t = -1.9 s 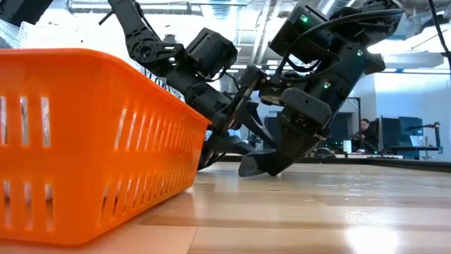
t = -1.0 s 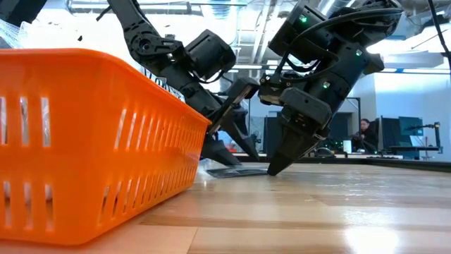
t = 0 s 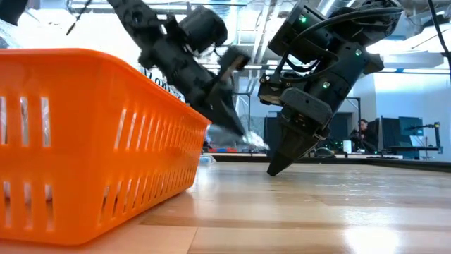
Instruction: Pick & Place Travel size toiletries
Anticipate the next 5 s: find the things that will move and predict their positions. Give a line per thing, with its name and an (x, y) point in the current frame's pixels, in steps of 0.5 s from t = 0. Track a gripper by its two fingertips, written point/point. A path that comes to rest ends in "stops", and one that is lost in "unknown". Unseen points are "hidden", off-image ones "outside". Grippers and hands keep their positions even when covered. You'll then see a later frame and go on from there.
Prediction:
dark comb in clear wrapper: (237, 139) (204, 87) hidden hidden hidden hidden hidden hidden hidden hidden hidden
robot's left gripper: (244, 137)/(244, 137) (213, 88)/(213, 88) (210, 29)/(210, 29) outside outside outside outside outside outside outside outside
robot's right gripper: (280, 187)/(280, 187) (278, 172)/(279, 173) (243, 29)/(247, 50) outside outside outside outside outside outside outside outside

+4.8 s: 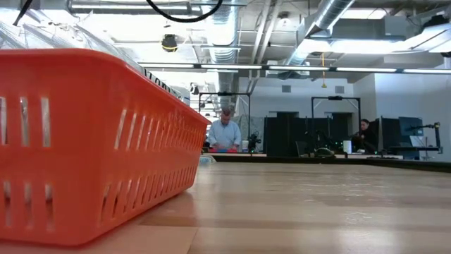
robot's left gripper: outside outside outside outside outside outside outside outside outside (225, 28)/(233, 13) (195, 80)/(201, 75)
robot's right gripper: outside outside outside outside outside outside outside outside outside outside outside/(271, 6)

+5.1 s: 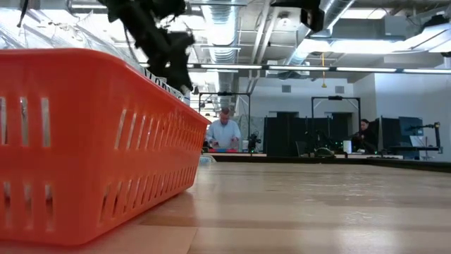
robot's left gripper: (188, 91)/(194, 87) (187, 129)/(187, 129) (188, 137)/(188, 137) (186, 152)/(186, 152) (187, 152)/(187, 152) (185, 150)/(185, 150) (188, 160)/(188, 160) (198, 110)/(198, 110) (197, 125)/(201, 124) (188, 156)/(193, 160) (207, 147)/(222, 142)
robot's right gripper: outside/(270, 6) outside/(269, 12) (270, 1)/(271, 14) (271, 3)/(273, 16) (270, 10)/(272, 22) (271, 8)/(273, 20) (271, 8)/(273, 21) (270, 9)/(272, 21) (269, 8)/(272, 20) (272, 2)/(274, 15) (271, 3)/(273, 16)

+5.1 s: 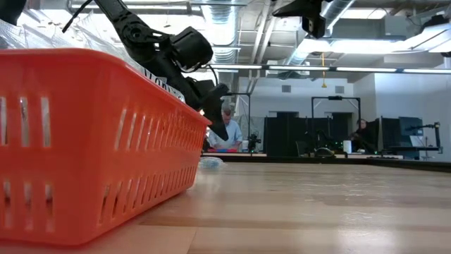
toothbrush in clear wrapper: (190, 163) (190, 163) (190, 163) (190, 163) (190, 163) (189, 163) (185, 162) (178, 147) (157, 77) (111, 32) (76, 18)
robot's left gripper: (210, 145)/(226, 138) (221, 141)/(225, 137) (233, 130)/(245, 116) (239, 115)/(246, 89) (206, 141)/(206, 135) (189, 148)/(191, 148) (162, 170)/(161, 170) (153, 171)/(153, 170) (158, 87)/(159, 86) (111, 33)/(112, 33) outside
robot's right gripper: (271, 3)/(273, 16) (272, 3)/(273, 16) (269, 11)/(272, 23) (269, 12)/(272, 24) (269, 13)/(272, 25) (270, 8)/(272, 20) (270, 10)/(273, 22) (263, 27)/(266, 39) outside/(266, 10) outside outside

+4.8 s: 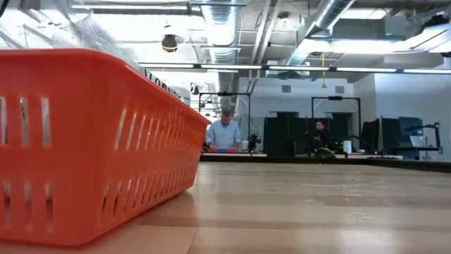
robot's left gripper: outside outside outside outside outside outside/(10, 12) (127, 26)/(127, 26) (177, 38)/(177, 38) (199, 33)/(199, 33) (201, 31)/(201, 31) (202, 31)/(202, 31)
robot's right gripper: outside outside outside outside outside outside outside (378, 19)/(375, 29) outside (362, 16)/(355, 26) (348, 43)/(346, 50)

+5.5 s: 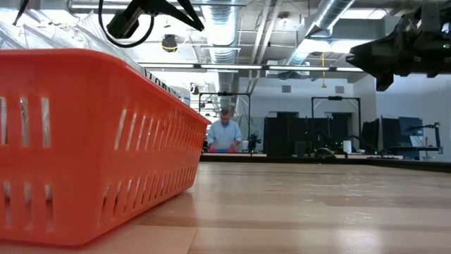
robot's left gripper: (203, 30)/(203, 30) (204, 31)/(204, 31) (222, 29)/(222, 29) outside (129, 13)/(129, 13) (125, 58)/(125, 58) (128, 81)/(128, 81) stops

